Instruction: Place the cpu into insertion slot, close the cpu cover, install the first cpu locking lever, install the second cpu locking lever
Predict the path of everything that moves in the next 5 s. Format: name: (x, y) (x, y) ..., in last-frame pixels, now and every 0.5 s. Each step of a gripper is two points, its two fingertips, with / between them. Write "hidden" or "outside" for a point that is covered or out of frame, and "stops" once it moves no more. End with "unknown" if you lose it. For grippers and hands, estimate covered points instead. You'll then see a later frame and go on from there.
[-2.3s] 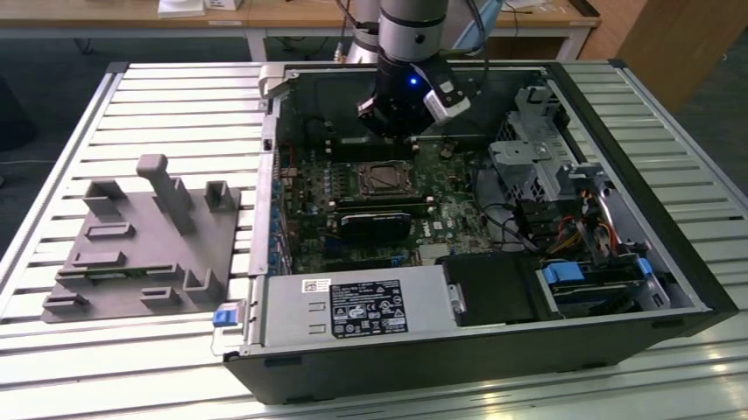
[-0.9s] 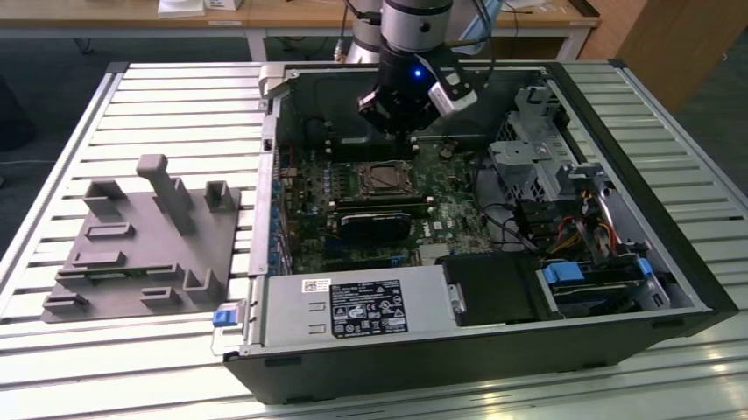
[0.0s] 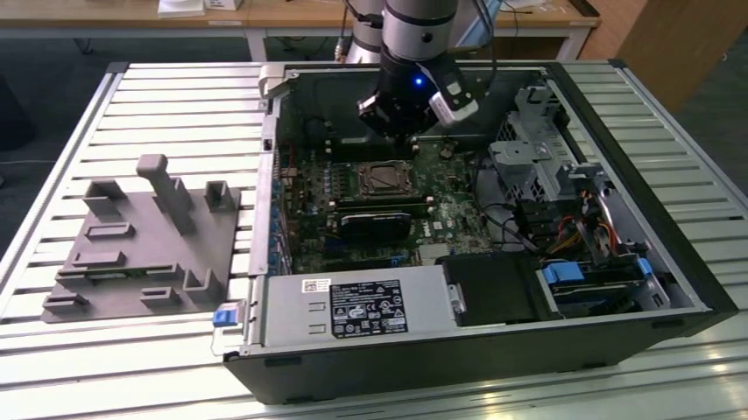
metal cpu locking lever: (404, 182) (404, 182) (404, 182) (404, 182) (402, 182) (398, 183) (395, 184) stops
gripper: (396, 158)/(396, 158) (398, 165)/(397, 165) (398, 170)/(398, 170) (399, 176)/(399, 176) (400, 182)/(399, 182) (397, 187)/(397, 187) (389, 189)/(388, 189) (388, 190)/(388, 190) (389, 193)/(388, 193) (387, 193)/(387, 193) (381, 194)/(381, 194)

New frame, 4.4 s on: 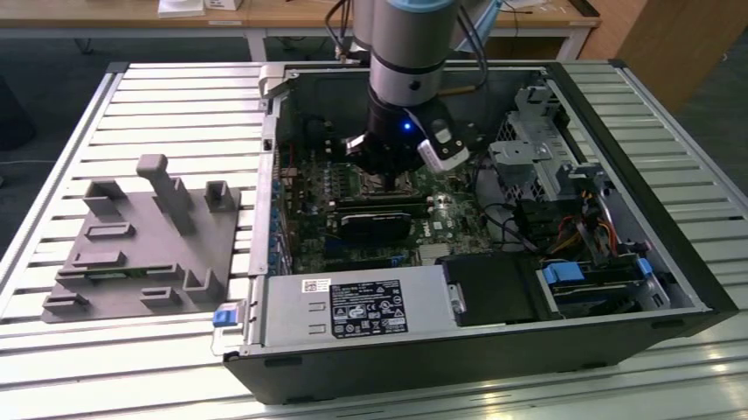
gripper: (388, 193)/(387, 193) (383, 193)/(382, 193) (378, 192)/(378, 192) (376, 195)/(376, 195) (373, 197)/(372, 197) (372, 200)/(372, 200) (372, 201)/(371, 201) (369, 201)/(368, 201) stops

